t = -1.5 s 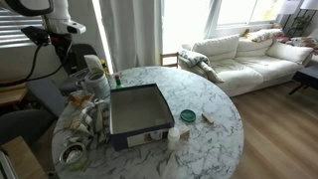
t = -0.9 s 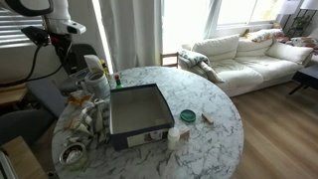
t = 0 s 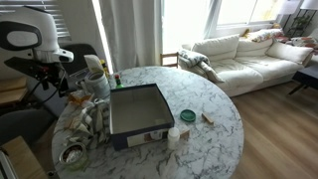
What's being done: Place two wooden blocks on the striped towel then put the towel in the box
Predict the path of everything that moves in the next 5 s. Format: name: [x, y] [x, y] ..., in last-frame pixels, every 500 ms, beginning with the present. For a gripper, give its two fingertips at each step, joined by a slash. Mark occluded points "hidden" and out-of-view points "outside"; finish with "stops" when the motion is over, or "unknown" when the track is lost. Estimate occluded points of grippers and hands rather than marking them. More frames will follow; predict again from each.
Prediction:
long wooden block: [76, 123] [76, 123] [76, 123] [76, 123] [76, 123] [76, 123] [76, 123] [78, 123] [83, 123] [90, 124] [92, 125]
gripper: [62, 97]/[47, 90] [61, 99]/[44, 93] [55, 116]/[34, 112] [56, 116]/[36, 113] [72, 119]/[54, 117] [81, 117]/[64, 117] [82, 118]/[68, 119] [81, 118]/[71, 118] [88, 119]/[72, 120] [95, 120]/[78, 122] [92, 127]/[75, 128]

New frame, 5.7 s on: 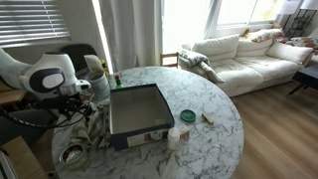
wooden block: [73, 125] [73, 125] [73, 125] [73, 125] [72, 121] [72, 115] [76, 115] [87, 123] [87, 130] [88, 129] [88, 126]
gripper: [88, 120]/[71, 120] [87, 121]/[70, 121] [88, 122]/[72, 122] [85, 124]/[77, 124] [82, 123]/[74, 123] [74, 112]/[65, 111] [84, 113]/[75, 113] [94, 120]/[86, 121] [94, 129]/[86, 130] [91, 129]/[83, 129] [90, 128]/[82, 129]

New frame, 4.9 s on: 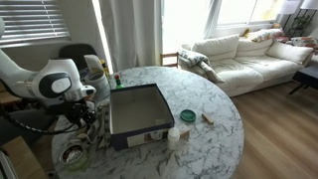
gripper: [90, 128]/[82, 129] [96, 124]/[88, 125] [100, 121]/[86, 125] [96, 114]/[81, 116] [95, 112]/[85, 110] [94, 113]/[89, 107] [97, 113]/[95, 106] [99, 108]/[99, 101] [102, 109]/[104, 101] [103, 111]/[104, 106] [98, 110]/[98, 110]

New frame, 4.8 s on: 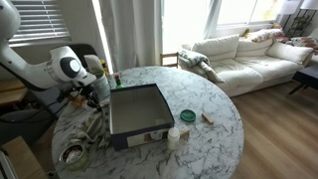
wooden block: [89, 123] [90, 122] [89, 126] [89, 130] [90, 132] [90, 132] [90, 132] [90, 132] hidden hidden hidden
gripper: [101, 110]/[101, 109] [95, 109]/[95, 109] [85, 114]/[85, 114] [80, 129]/[79, 129] [84, 135]/[84, 135] [85, 136]/[81, 135] [90, 122]/[77, 123] [95, 123]/[79, 124] [98, 129]/[81, 130] [97, 134]/[81, 135] [94, 135]/[84, 135]

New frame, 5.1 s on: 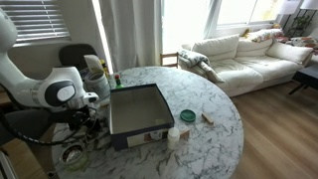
striped towel: [90, 133] [85, 128] [82, 121] [80, 114] [80, 105] [88, 93] [100, 78] [118, 89] [126, 99] [129, 105] [131, 109]
gripper: [92, 135]/[84, 135] [84, 131]/[81, 131] [84, 123]/[82, 123] [80, 112]/[78, 112] [79, 108]/[76, 108] [85, 95]/[83, 95] [97, 79]/[95, 78] [120, 89]/[118, 89] [126, 103]/[124, 102] [129, 107]/[127, 106] [129, 108]/[126, 108]

